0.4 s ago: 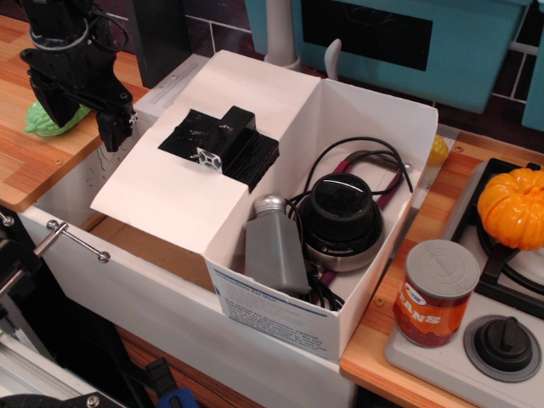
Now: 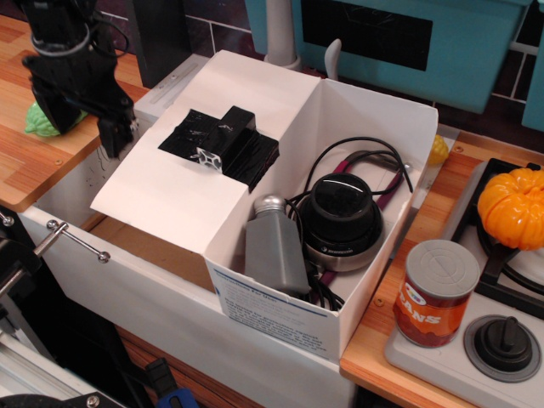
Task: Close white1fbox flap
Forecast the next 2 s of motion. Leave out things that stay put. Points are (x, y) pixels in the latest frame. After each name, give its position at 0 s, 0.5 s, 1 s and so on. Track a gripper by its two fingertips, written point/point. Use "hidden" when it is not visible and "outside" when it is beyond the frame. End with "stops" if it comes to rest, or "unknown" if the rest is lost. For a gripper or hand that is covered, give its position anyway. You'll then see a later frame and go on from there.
white box flap with black tape: (207, 150) (207, 150) (207, 138) (242, 145) (278, 153)
black robot gripper: (63, 132)/(113, 157) (91, 135)/(136, 154) (95, 111)/(144, 124) (164, 97)/(227, 116) (233, 83)/(310, 107)

